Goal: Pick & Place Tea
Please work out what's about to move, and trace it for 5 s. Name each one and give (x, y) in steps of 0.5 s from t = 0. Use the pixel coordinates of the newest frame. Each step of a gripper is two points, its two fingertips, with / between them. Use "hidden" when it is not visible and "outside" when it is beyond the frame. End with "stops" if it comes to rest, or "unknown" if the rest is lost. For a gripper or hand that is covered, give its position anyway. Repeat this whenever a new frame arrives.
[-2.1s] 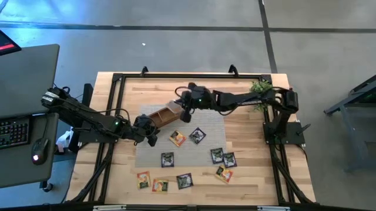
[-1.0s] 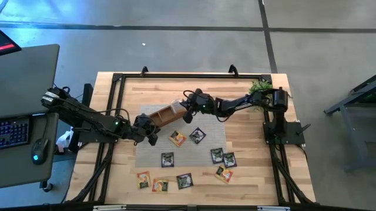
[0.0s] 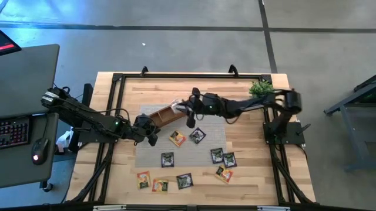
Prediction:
orange tea packet: (177, 138) (177, 138) (177, 138) (177, 139) (174, 137) (170, 132) (165, 126) (160, 119) (156, 112) stops
robot's left gripper: (159, 128)/(161, 130) (162, 135)/(164, 137) (166, 136)/(168, 138) (168, 135)/(170, 136) (168, 137)/(170, 139) (170, 138)/(170, 138) (170, 136)/(170, 136) (152, 114)/(152, 114) stops
robot's right gripper: (176, 109)/(177, 106) (189, 141)/(189, 136) (183, 136)/(184, 133) (183, 138)/(183, 138) (183, 137)/(183, 137) (182, 139)/(182, 139) (180, 138)/(180, 137) (182, 136)/(182, 135) stops

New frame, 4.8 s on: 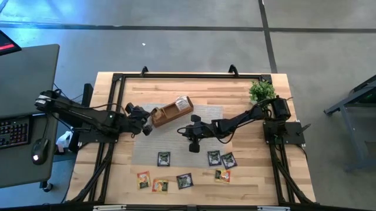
orange tea packet: (157, 114) (157, 114) (157, 115) (157, 115) (158, 114) (163, 107) (168, 108) stops
robot's left gripper: (151, 114)/(151, 114) (151, 110)/(152, 112) (152, 114)/(154, 116) (154, 113)/(156, 115) (159, 113)/(159, 114) (167, 104)/(167, 104) (169, 106)/(169, 106) (168, 104)/(169, 107) (164, 103)/(166, 107) (156, 101)/(158, 105) (153, 135)/(154, 139)
robot's right gripper: (182, 135)/(182, 135) (182, 135)/(182, 135) (182, 135)/(182, 135) (182, 136)/(182, 136) (183, 136)/(183, 136) (183, 136)/(183, 136) (183, 136)/(183, 136) (183, 136)/(183, 136) (183, 136)/(183, 136) (183, 136)/(183, 136) (181, 145)/(181, 140)

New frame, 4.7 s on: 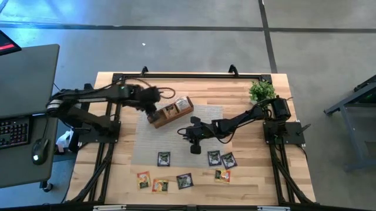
orange tea packet: (144, 180) (144, 180) (144, 180) (153, 175) (160, 172) (163, 172) (166, 173) (166, 170) (166, 170) (166, 170) (168, 166)
black tea packet: (164, 159) (164, 159) (164, 159) (164, 159) (165, 158) (168, 158) (171, 157) stops
black tea packet: (229, 161) (229, 161) (229, 161) (229, 161) (230, 160) (232, 160) (234, 158) stops
robot's left gripper: (154, 107)/(156, 110) (148, 154)/(149, 158) (147, 174)/(146, 178) (151, 168)/(151, 173) (162, 167)/(163, 171) (156, 164)/(157, 168) (160, 168)/(161, 172) (159, 168)/(161, 172) (160, 166)/(162, 170) (160, 167)/(162, 170) (158, 164)/(160, 167)
robot's right gripper: (183, 139)/(183, 137) (181, 148)/(181, 143) (181, 148)/(181, 142) (181, 147)/(181, 142) (181, 147)/(181, 142) (182, 164)/(179, 159) (176, 174)/(172, 169) (177, 176)/(174, 173) (175, 176)/(172, 173) (171, 173)/(170, 172) (172, 168)/(171, 168)

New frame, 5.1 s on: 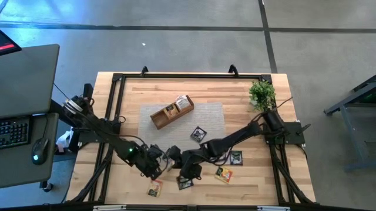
orange tea packet: (168, 165) (175, 180) (174, 180) (173, 180) (172, 177) (169, 172) (168, 174) (171, 166) (175, 155) (177, 142) (176, 125)
robot's left gripper: (158, 162)/(160, 166) (160, 160)/(161, 164) (171, 162)/(170, 166) (177, 166)/(172, 174) (176, 167)/(171, 175) (174, 168)/(169, 176) (172, 170)/(170, 173) (172, 168)/(172, 168) (171, 165)/(171, 165) (175, 131)/(175, 131) (173, 108)/(173, 108)
robot's right gripper: (173, 167)/(173, 167) (179, 179)/(179, 179) (181, 180)/(181, 180) (181, 180)/(181, 180) (177, 178)/(177, 178) (175, 173)/(175, 173) (174, 173)/(174, 173) (173, 170)/(173, 170) (173, 164)/(172, 164) (193, 140)/(191, 138) (203, 134)/(202, 131)

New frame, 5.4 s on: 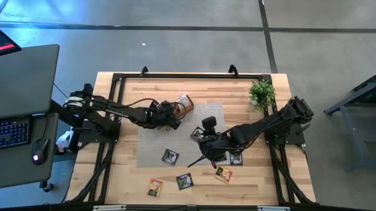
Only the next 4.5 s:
orange tea packet: (155, 188) (155, 188) (155, 188) (155, 188) (155, 188) (155, 188) (154, 188) (147, 173) (148, 166) (149, 161)
robot's left gripper: (173, 110)/(174, 110) (168, 109)/(171, 111) (162, 110)/(165, 113) (151, 156)/(151, 161) (148, 183)/(148, 188) (143, 190)/(144, 194) (142, 189)/(143, 193) (146, 185)/(147, 190) (149, 174)/(152, 176) (142, 171)/(145, 172)
robot's right gripper: (203, 137)/(202, 133) (201, 139)/(201, 135) (201, 145)/(200, 142) (190, 156)/(189, 152) (174, 166)/(172, 162) (163, 179)/(162, 179) (159, 185)/(159, 185) (161, 165)/(161, 165) (157, 159)/(157, 159) (157, 159)/(157, 159)

